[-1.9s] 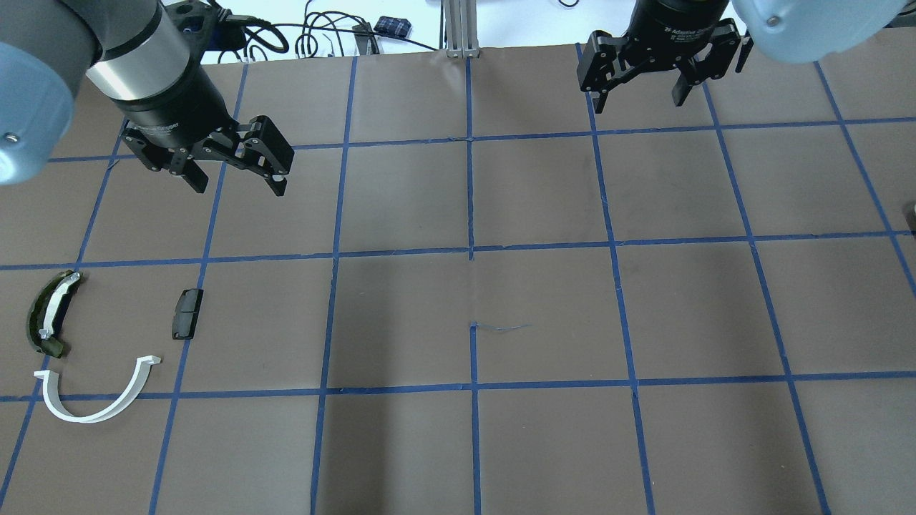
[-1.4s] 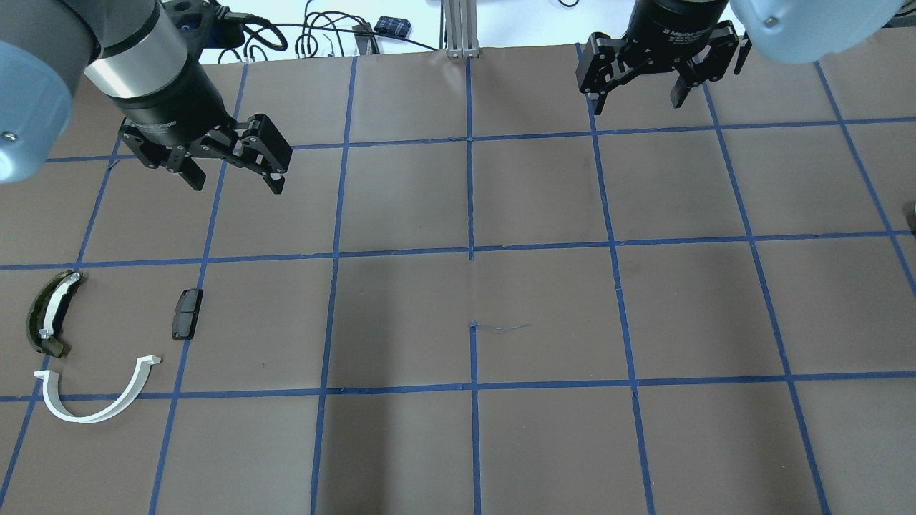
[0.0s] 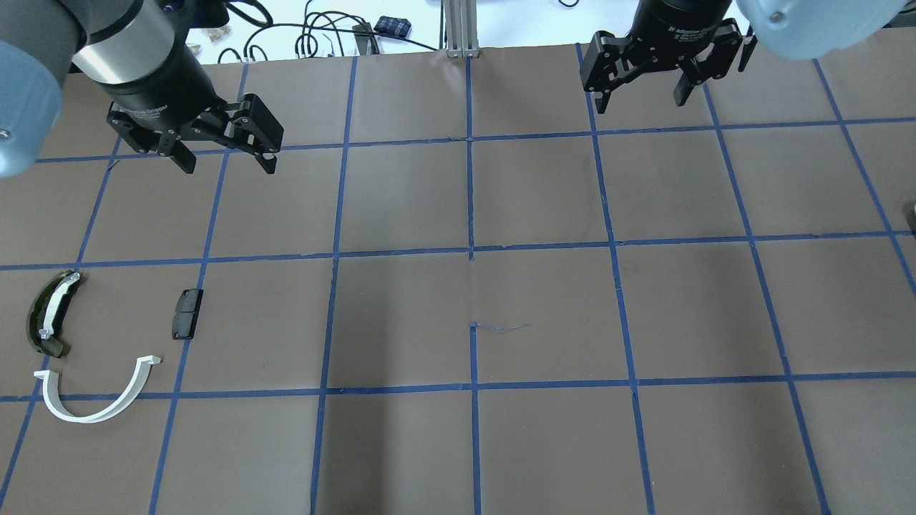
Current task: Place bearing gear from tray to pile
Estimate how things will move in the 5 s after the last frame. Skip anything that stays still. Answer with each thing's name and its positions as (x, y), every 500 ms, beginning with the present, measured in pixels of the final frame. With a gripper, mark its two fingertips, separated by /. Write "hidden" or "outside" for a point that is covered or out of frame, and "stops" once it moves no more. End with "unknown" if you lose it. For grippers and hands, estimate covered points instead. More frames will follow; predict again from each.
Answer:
robot's right gripper: (603, 107)/(676, 101) (619, 109)/(692, 103) (651, 109)/(721, 91) (791, 101)/(858, 76) outside outside outside outside outside outside outside

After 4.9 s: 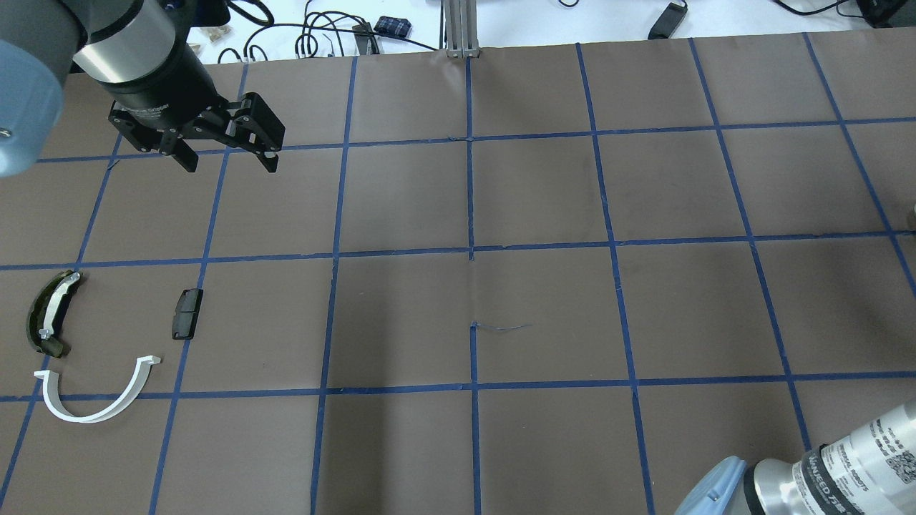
robot's left gripper: (200, 165)/(273, 165) (200, 164)/(273, 164) (201, 164)/(274, 164) (200, 164)/(274, 164) (201, 165)/(274, 165) (201, 166)/(274, 166) (202, 169)/(275, 168) (202, 170)/(275, 169) (202, 170)/(275, 170) (213, 167)/(285, 165) (312, 170)/(375, 168)
robot's right gripper: outside outside outside outside (793, 142)/(809, 143) (598, 164)/(612, 169) (484, 218)/(495, 225) (459, 236)/(471, 244) (469, 214)/(503, 234) (573, 160)/(625, 177) (734, 141)/(794, 145)

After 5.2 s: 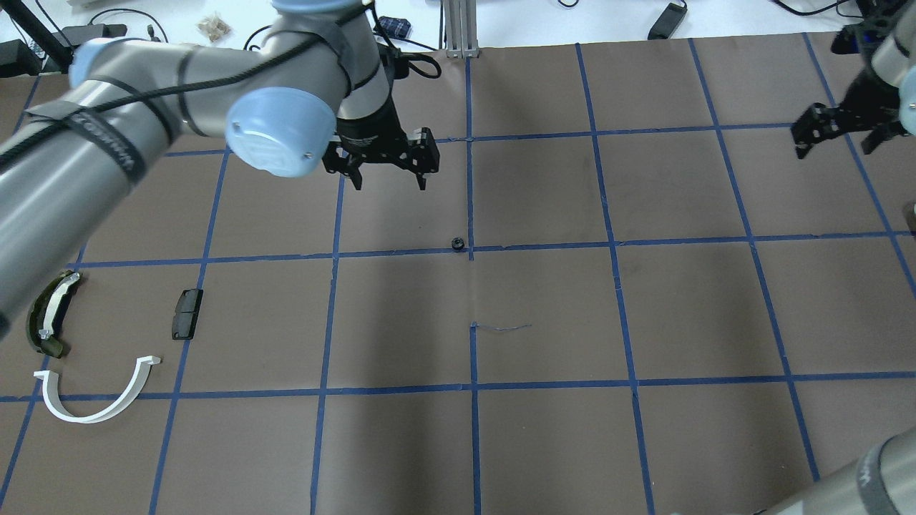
small black bearing gear: (458, 245) (458, 245) (458, 245) (458, 245) (458, 245) (456, 244) (434, 234) (394, 226) (259, 228) (153, 238) (135, 274)
small black bearing gear: hidden hidden hidden hidden hidden hidden hidden hidden hidden (540, 194) (495, 213)
robot's left gripper: (358, 182)/(416, 182) (424, 207)/(475, 206) (446, 237)/(495, 235) (445, 243)/(493, 241) (444, 245)/(490, 243) (450, 247)/(482, 246) (449, 244)/(461, 243) (396, 222)/(409, 223) (258, 206)/(271, 207) (135, 246)/(147, 248) (99, 295)/(111, 297)
robot's right gripper: (802, 152)/(864, 149) outside outside outside outside outside outside (870, 201)/(881, 198) (661, 170)/(675, 171) (518, 200)/(531, 204) (472, 236)/(490, 240)

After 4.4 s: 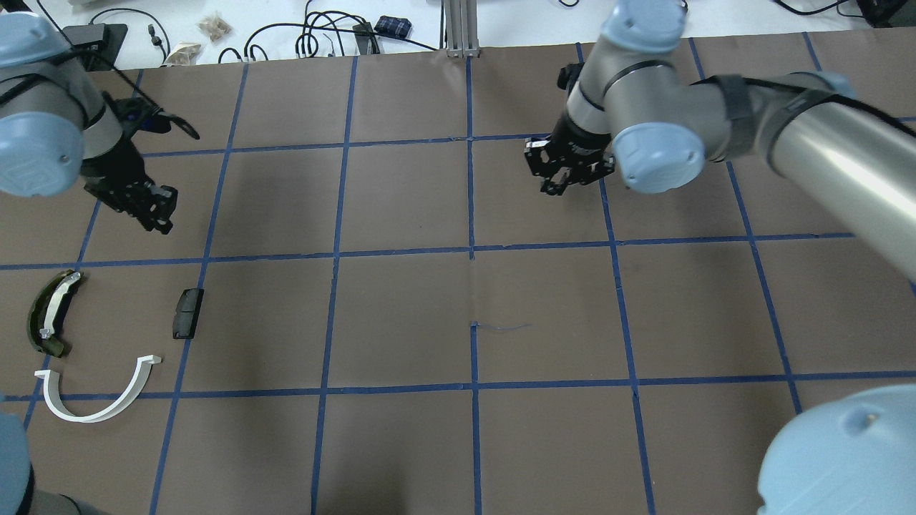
small black bearing gear: (157, 229) (139, 265) (121, 302) (113, 319) (113, 319) hidden hidden hidden hidden hidden (113, 319)
small black bearing gear: (551, 189) (506, 208) (460, 227) (439, 236) (439, 236) (439, 236) (439, 236) (439, 236) (438, 237) (437, 237) (363, 215)
robot's left gripper: (155, 227)/(168, 230) (102, 288)/(113, 290) (86, 290)/(116, 295) (139, 194)/(178, 202) (259, 175)/(304, 176) (356, 195)/(399, 189) (410, 220)/(451, 212) (418, 237)/(457, 229) (420, 239)/(451, 232) (427, 237)/(439, 235) (367, 215)/(380, 213)
robot's right gripper: (547, 188)/(560, 191) (478, 233)/(492, 236) (458, 230)/(502, 238) (478, 186)/(531, 197) (565, 112)/(633, 122) (661, 131)/(745, 132) (655, 156)/(736, 157) stops

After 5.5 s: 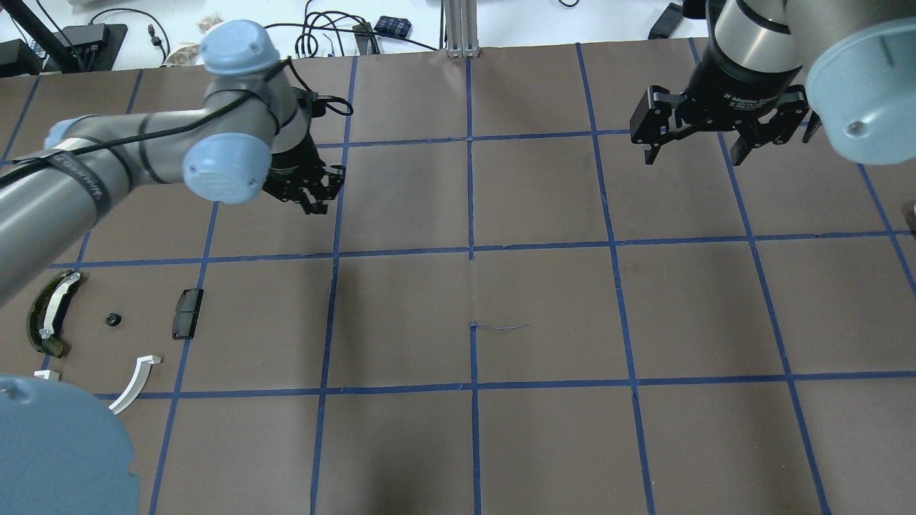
small black bearing gear: (315, 210) (141, 280) hidden hidden hidden (122, 330) stops
robot's left gripper: (220, 223)/(233, 225) (124, 279)/(136, 281) (124, 318)/(135, 319) (114, 322)/(125, 323) (115, 319)/(127, 320) (101, 311)/(129, 315) (89, 253)/(138, 265) (146, 184)/(202, 190) (175, 157)/(246, 159) (194, 165)/(271, 167) (199, 167)/(274, 168)
robot's right gripper: (651, 158)/(731, 160) (651, 158)/(731, 160) (651, 159)/(730, 160) (651, 159)/(731, 160) (651, 159)/(730, 161) (651, 160)/(730, 162) (649, 167)/(728, 169) (650, 163)/(730, 163) (628, 156)/(703, 152) stops

